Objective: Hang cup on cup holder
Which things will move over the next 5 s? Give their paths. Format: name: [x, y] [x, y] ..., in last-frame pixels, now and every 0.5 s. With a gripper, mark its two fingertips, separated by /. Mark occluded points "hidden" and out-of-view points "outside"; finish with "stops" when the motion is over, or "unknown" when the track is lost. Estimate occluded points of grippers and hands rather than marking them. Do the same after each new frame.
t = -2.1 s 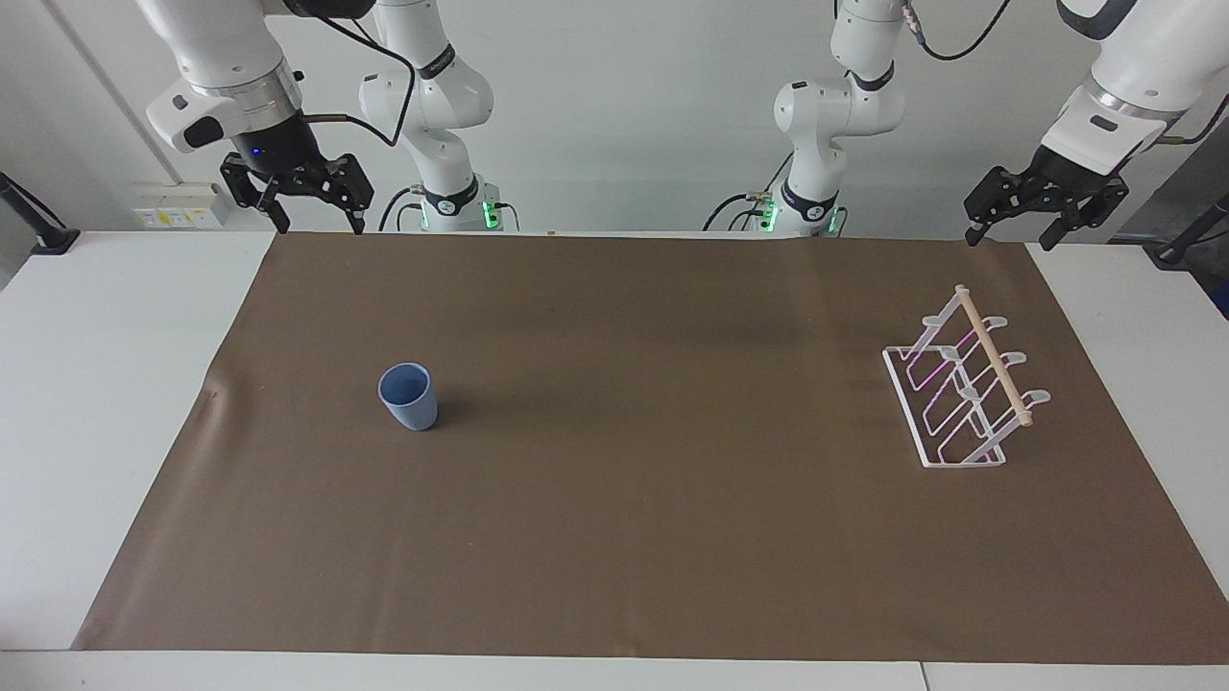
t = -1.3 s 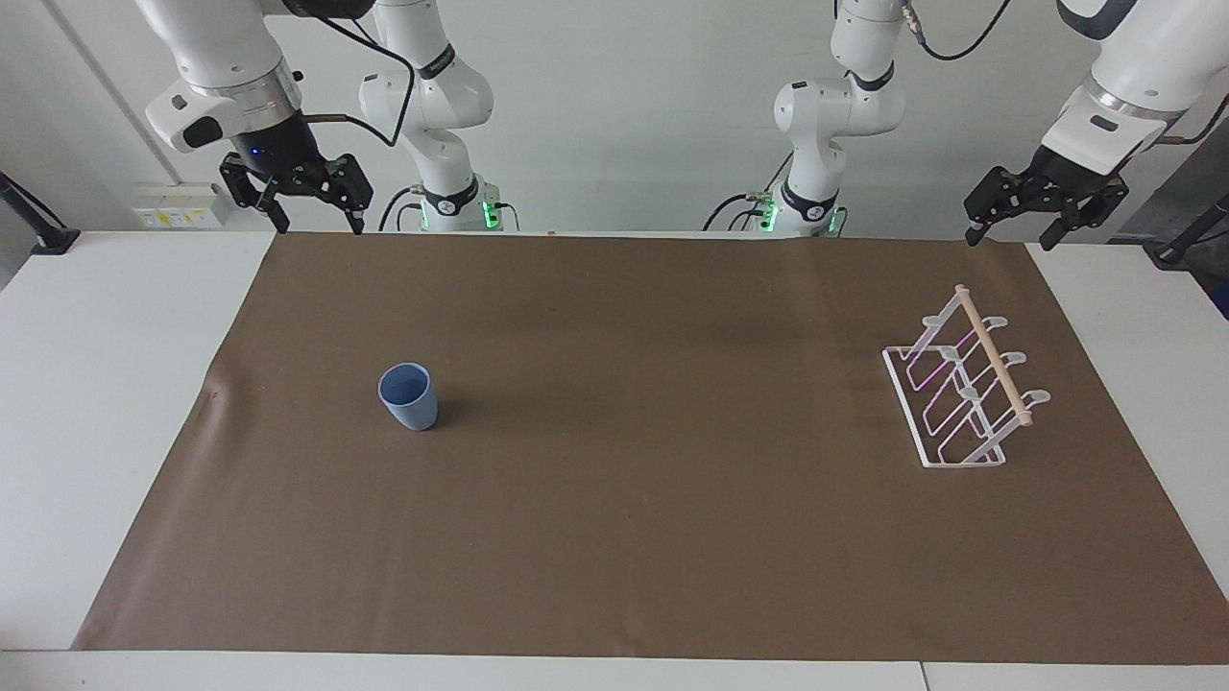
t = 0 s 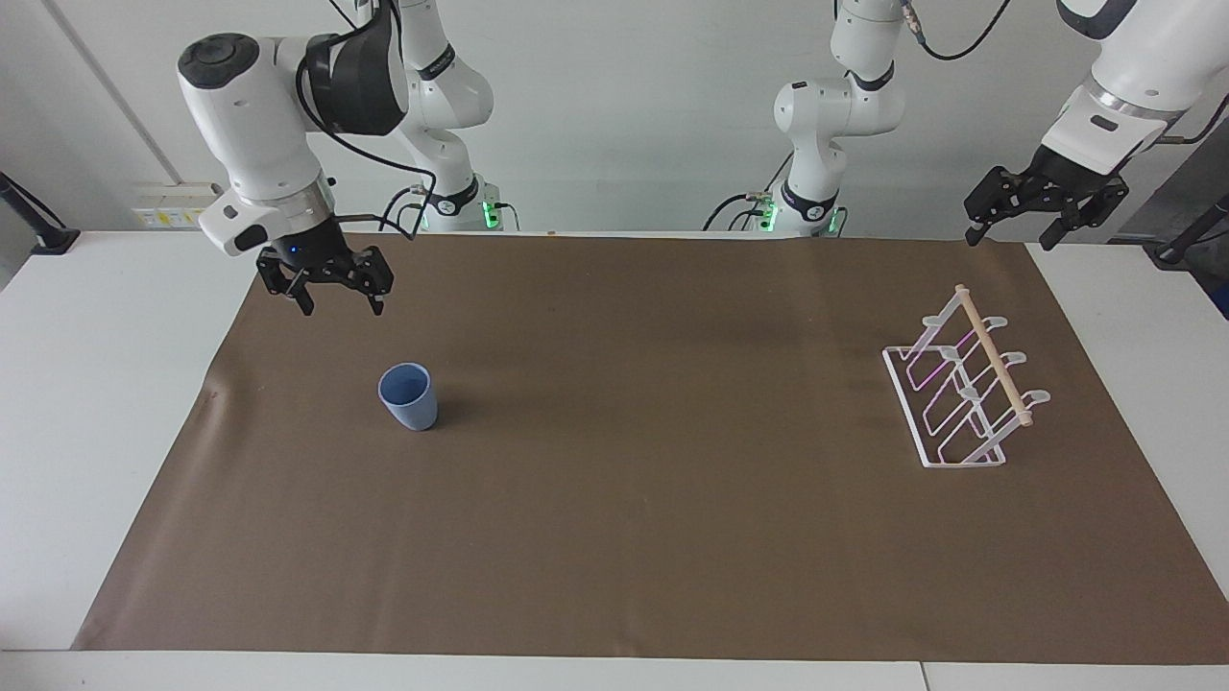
blue cup: [407, 395] [407, 395] [407, 395] [407, 395] [407, 393] [417, 374] [443, 339] [469, 319] [533, 257] [614, 189] [649, 199]
robot's left gripper: [960, 239]/[1025, 243] [960, 239]/[1025, 243] [960, 239]/[1025, 243] [960, 239]/[1025, 243] [960, 239]/[1025, 243] [959, 239]/[1024, 243] [964, 239]/[1029, 242] [973, 244]/[1039, 246] [967, 256]/[1032, 256] [931, 257]/[994, 258] [858, 247]/[922, 259]
robot's right gripper: [308, 302]/[374, 302] [331, 377]/[391, 373] [342, 389]/[399, 385] [352, 391]/[394, 387] [374, 391]/[377, 391] [387, 373]/[390, 372] [420, 331]/[422, 330] [479, 297]/[481, 295] [536, 242]/[538, 239] [589, 211]/[590, 209] [631, 225]/[631, 223]

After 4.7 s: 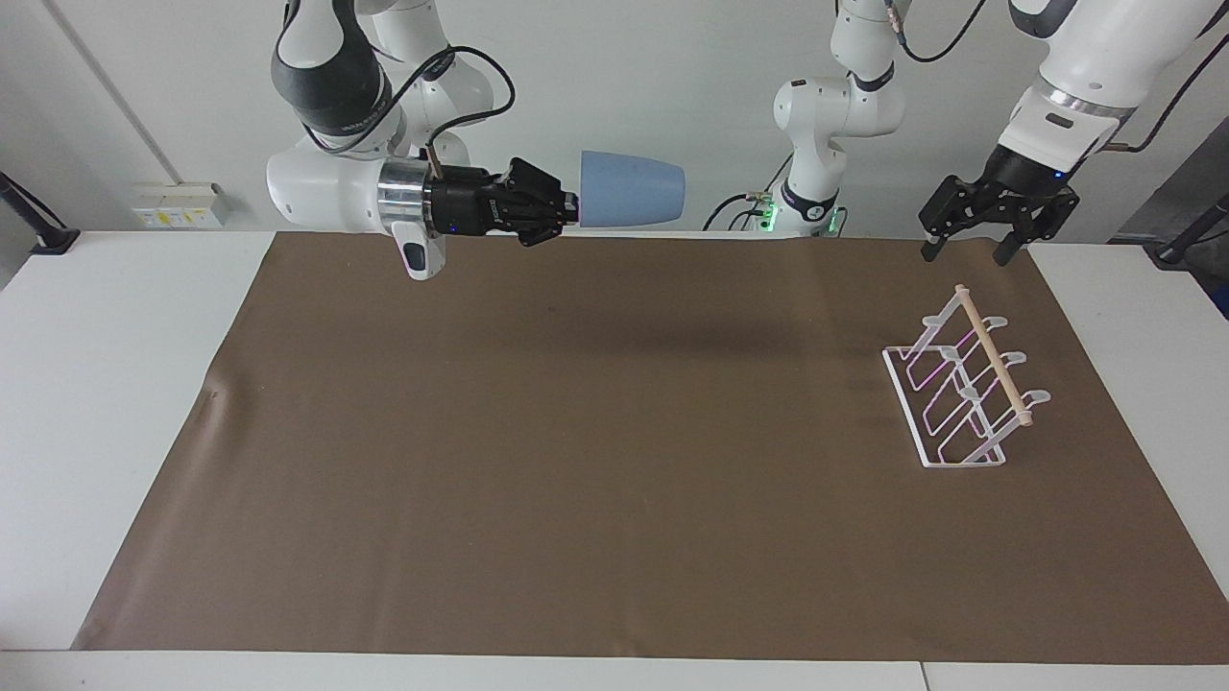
blue cup: [630, 190] [663, 205] [678, 210] [682, 211] [682, 211] [682, 212] [682, 213] [682, 206] [682, 201] [678, 201] [663, 198]
robot's left gripper: [905, 254]/[969, 259] [840, 243]/[905, 259] [792, 222]/[852, 259] [755, 212]/[797, 258] [721, 205]/[751, 255] [698, 212]/[722, 264] [695, 200]/[721, 252] [684, 185]/[714, 238] [665, 182]/[696, 230] [657, 183]/[685, 226] [648, 180]/[675, 221]
robot's right gripper: [609, 217]/[609, 215] [645, 229]/[645, 228] stops

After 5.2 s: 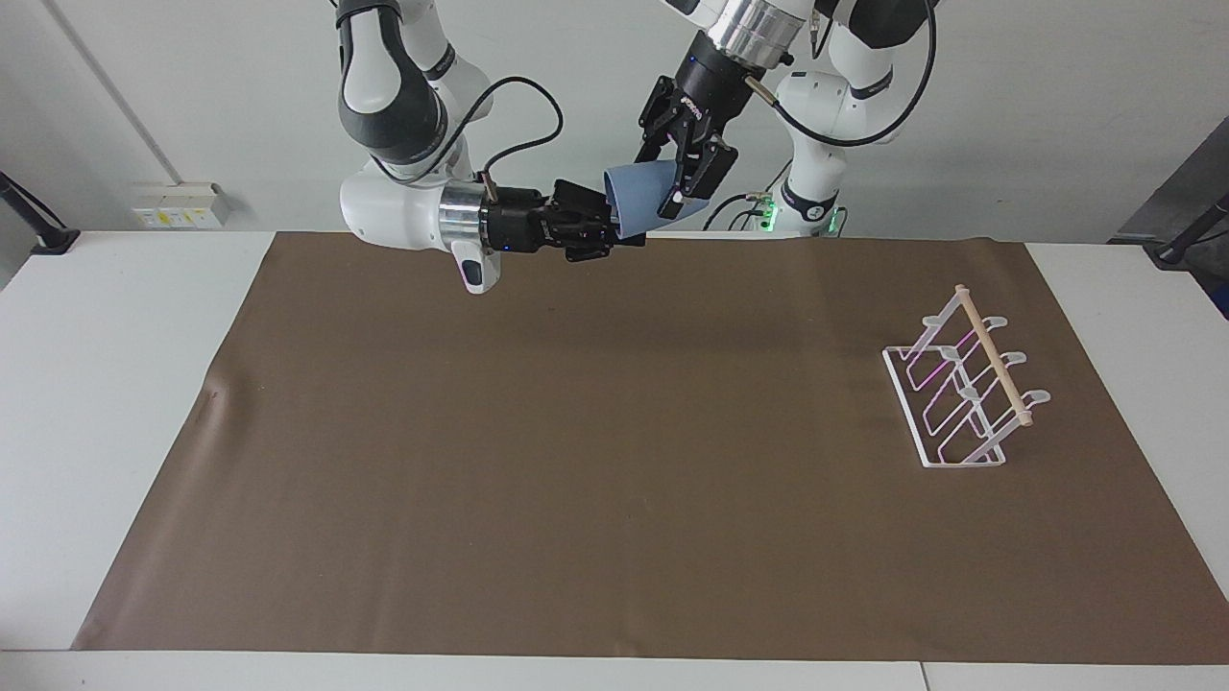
blue cup: [655, 196] [654, 196] [696, 221] [724, 234] [812, 280] [895, 330] [943, 346] [974, 364] [996, 385] [992, 391] [975, 400]
robot's left gripper: [638, 175]/[663, 215] [639, 176]/[665, 216] [678, 201]/[705, 238] [757, 244]/[786, 275] [841, 287]/[864, 316] [928, 318]/[939, 356] [950, 337]/[950, 375] [977, 358]/[977, 394] [976, 363]/[975, 398] [972, 368]/[970, 402] [962, 370]/[959, 403]
robot's right gripper: [644, 239]/[644, 220] [616, 260]/[619, 222] [544, 297]/[570, 266] [456, 328]/[506, 308] [369, 332]/[433, 322] [306, 253]/[374, 252] [290, 241]/[359, 242] stops

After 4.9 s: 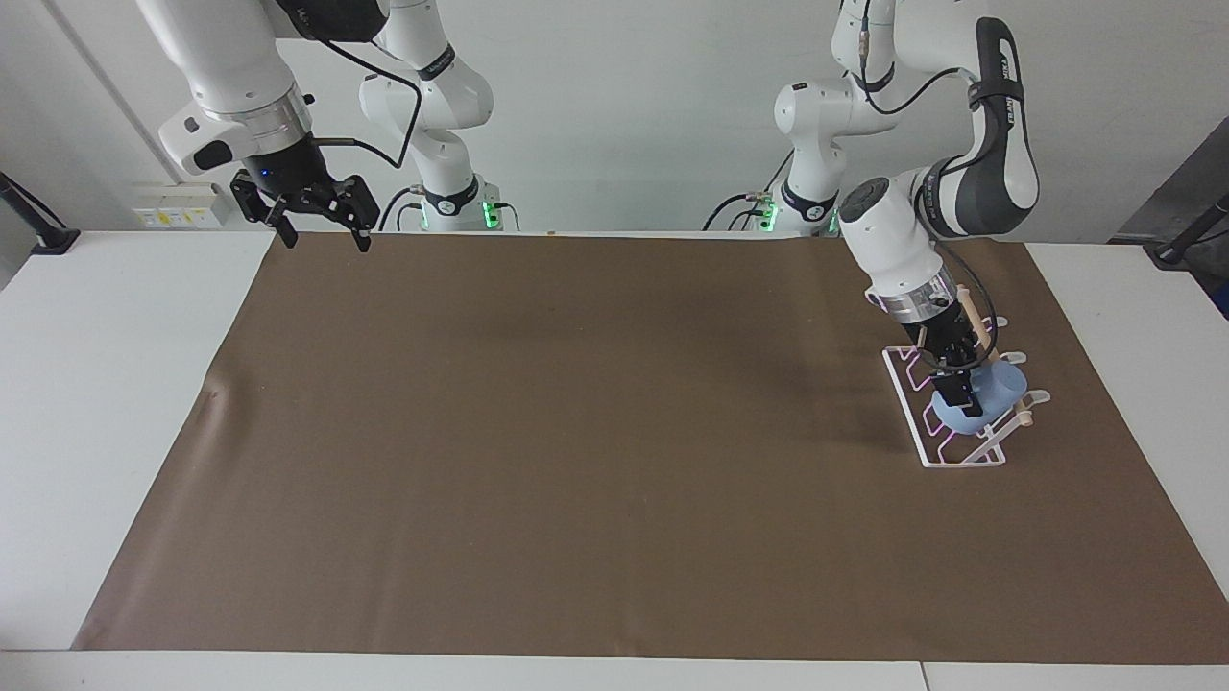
blue cup: [979, 397] [956, 415] stops
robot's left gripper: [963, 371]/[960, 404] [964, 362]/[960, 402] [968, 346]/[973, 388] [958, 318]/[990, 358] [924, 298]/[982, 326] [882, 269]/[950, 282] [915, 258]/[982, 262] [947, 251]/[1010, 251] [970, 241]/[1033, 239] stops

